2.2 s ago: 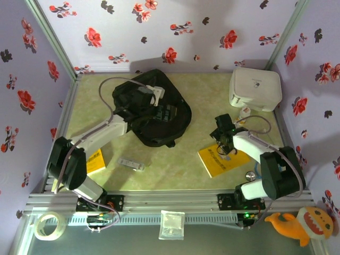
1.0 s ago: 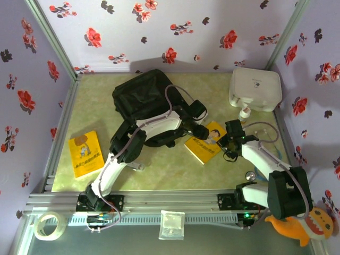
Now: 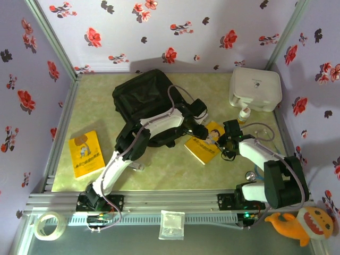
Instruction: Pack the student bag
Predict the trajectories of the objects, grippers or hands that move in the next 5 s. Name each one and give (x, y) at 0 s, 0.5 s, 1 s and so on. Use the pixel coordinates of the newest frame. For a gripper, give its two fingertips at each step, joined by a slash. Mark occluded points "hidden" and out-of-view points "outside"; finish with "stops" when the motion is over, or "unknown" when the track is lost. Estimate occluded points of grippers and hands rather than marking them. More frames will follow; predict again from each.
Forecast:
yellow book with boy illustration: (207, 142) (208, 140) (209, 138) (190, 115) (172, 95) (159, 86) (157, 76) (157, 76) (171, 82) (197, 94) (210, 102)
robot's left gripper: (196, 135)/(204, 138) (199, 130)/(205, 131) (201, 132)/(204, 132) (196, 125)/(197, 126) (161, 96)/(163, 96) (151, 90)/(152, 89) (151, 82)/(151, 80) (151, 81)/(152, 80) (147, 95)/(154, 87) (148, 105)/(166, 106) (154, 122)/(164, 131)
robot's right gripper: (219, 145)/(222, 149) (218, 141)/(221, 145) (218, 140)/(221, 144) (214, 129)/(220, 138) (203, 113)/(209, 123) (183, 99)/(184, 111) (171, 88)/(168, 101) (169, 86)/(167, 93) (176, 92)/(176, 93) (206, 98)/(207, 99) (213, 107)/(214, 109)

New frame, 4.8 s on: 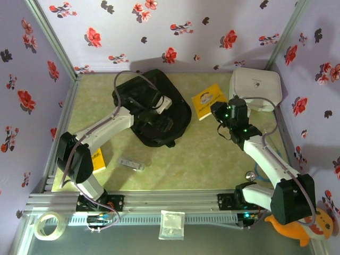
yellow book with boy illustration: (210, 101) (209, 104) (208, 106) (209, 106) (209, 107) (208, 109) (203, 113) (190, 116) (177, 115) (170, 113) (165, 110)
robot's left gripper: (155, 116)/(168, 124) (157, 130)/(163, 137) (156, 137)/(159, 142) (157, 134)/(158, 136) (156, 132)/(156, 132) (153, 106)/(153, 106) (155, 99)/(155, 99) (158, 102)/(158, 102) stops
robot's right gripper: (213, 105)/(214, 107) (213, 108)/(214, 110) (213, 109)/(214, 110) (213, 110)/(214, 111) (213, 110)/(214, 111) (216, 110)/(217, 111) (213, 113)/(214, 114) (195, 118)/(196, 119) (185, 118)/(186, 119) (176, 111)/(177, 112) (168, 105)/(169, 107)

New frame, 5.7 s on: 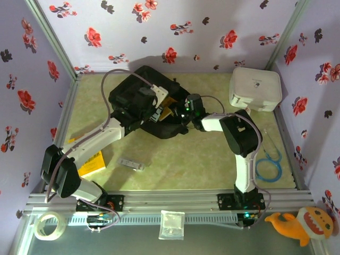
yellow book with brown circle illustration: (87, 154) (87, 154) (87, 154) (87, 154) (87, 154) (87, 154) (88, 154) (108, 143) (113, 142) stops
robot's left gripper: (159, 103)/(159, 103) (159, 102)/(159, 102) (158, 102)/(158, 102) (161, 104)/(163, 105) (142, 109)/(158, 112) (92, 138)/(108, 126) (95, 150)/(108, 137) (117, 139)/(130, 127) (108, 132)/(121, 119) (97, 153)/(107, 139) (102, 154)/(111, 142)
robot's right gripper: (168, 108)/(168, 109) (166, 106)/(167, 107) (167, 101)/(170, 107) (188, 91)/(192, 101) (199, 99)/(206, 109) (198, 101)/(207, 112) (195, 104)/(204, 115) (194, 105)/(204, 116) (173, 103)/(185, 108) (131, 126)/(141, 125) (125, 135)/(133, 133)

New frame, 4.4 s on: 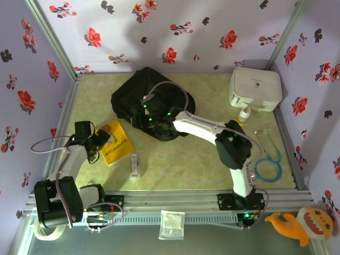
yellow book with brown circle illustration: (113, 142) (113, 142) (114, 141) (114, 138) (113, 135) (113, 131) (112, 112) (142, 97) (162, 86) (167, 84) (171, 82)
robot's left gripper: (95, 152)/(106, 137) (101, 154)/(111, 141) (104, 155)/(113, 142) (106, 150)/(114, 139) (109, 140)/(114, 133) (110, 138)/(110, 137) (102, 117)/(103, 116) (136, 93)/(136, 93) (159, 93)/(160, 93) (160, 89)/(161, 88) (167, 89)/(168, 88)
robot's right gripper: (135, 122)/(146, 121) (126, 134)/(134, 132) (125, 139)/(131, 137) (127, 138)/(131, 137) (128, 136)/(132, 135) (128, 136)/(133, 135) (137, 114)/(146, 115) (171, 102)/(181, 108) (189, 102)/(196, 112) (183, 96)/(184, 108) (180, 88)/(179, 98)

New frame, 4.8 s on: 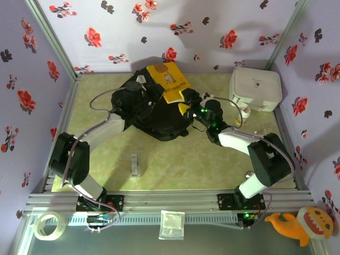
yellow book with brown circle illustration: (170, 82) (173, 82) (181, 85) (203, 92) (206, 103) (207, 103) (209, 103) (211, 103) (213, 105) (201, 108) (185, 112)
robot's left gripper: (165, 89)/(165, 88) (167, 89)/(167, 88) (161, 94)/(167, 87) (155, 105)/(172, 107) (164, 120)/(178, 131) (164, 122)/(176, 134) (162, 119)/(172, 129) (161, 115)/(169, 122) (166, 115)/(169, 118) (164, 106)/(165, 106) (164, 104)/(165, 105)
robot's right gripper: (180, 91)/(180, 104) (182, 89)/(181, 95) (188, 92)/(188, 94) (210, 100)/(210, 101) (211, 107)/(212, 109) (214, 107)/(215, 109) (215, 108)/(216, 109) (217, 107)/(218, 109) (219, 110)/(220, 112) (211, 110)/(212, 112) (192, 115)/(193, 117)

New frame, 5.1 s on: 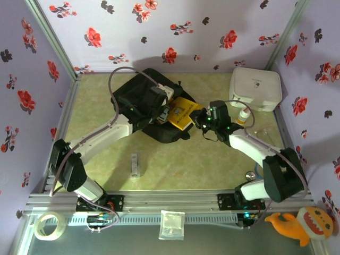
black backpack: (154, 105) (154, 106) (153, 106) (153, 106) (159, 107) (161, 107) (161, 107) (161, 107) (163, 106) (165, 104) (166, 103)
yellow book with brown circle illustration: (182, 113) (170, 110) (164, 110) (164, 111) (171, 109) hidden hidden hidden hidden hidden hidden
robot's left gripper: (164, 105)/(165, 105) (164, 106)/(165, 106) (164, 104)/(165, 104) (162, 102)/(163, 102) (177, 101)/(181, 102) (159, 107)/(172, 107) (139, 128)/(144, 122) (140, 126)/(144, 122) (145, 118)/(145, 118) (151, 106)/(151, 106) (152, 106)/(152, 106)
robot's right gripper: (190, 115)/(191, 117) (178, 108)/(179, 109) (171, 107)/(172, 110) (174, 106)/(177, 113) (205, 97)/(210, 107) (212, 103)/(220, 111) (203, 104)/(213, 111) (197, 104)/(208, 111) (187, 109)/(197, 115) (166, 125)/(177, 127) (165, 118)/(176, 122)

